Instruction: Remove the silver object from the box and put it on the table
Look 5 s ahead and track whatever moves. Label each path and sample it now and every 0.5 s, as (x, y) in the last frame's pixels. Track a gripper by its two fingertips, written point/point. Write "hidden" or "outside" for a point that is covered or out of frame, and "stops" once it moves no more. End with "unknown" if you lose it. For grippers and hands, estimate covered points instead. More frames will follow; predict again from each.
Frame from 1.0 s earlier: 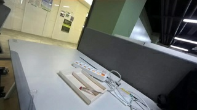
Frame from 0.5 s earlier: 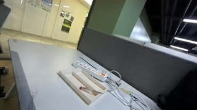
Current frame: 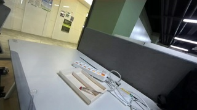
gripper: outside (170, 30)/(125, 28) (121, 60)/(102, 53) (109, 69)/(98, 60) (110, 69)/(98, 60) (108, 78)/(99, 69) (102, 87)/(94, 77) (94, 92)/(88, 83) (92, 95)/(86, 86) (91, 95)/(87, 89) (90, 93)/(88, 90)

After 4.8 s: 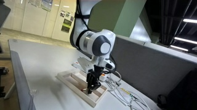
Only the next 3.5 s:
silver utensil with red tip: (91, 89) (94, 86) (110, 84) (118, 97) (113, 108) hidden hidden hidden
gripper: (90, 93)/(88, 90) (94, 90)/(92, 87) (110, 89)/(108, 86) (118, 103)/(116, 99) outside/(109, 109) outside outside/(108, 109) outside

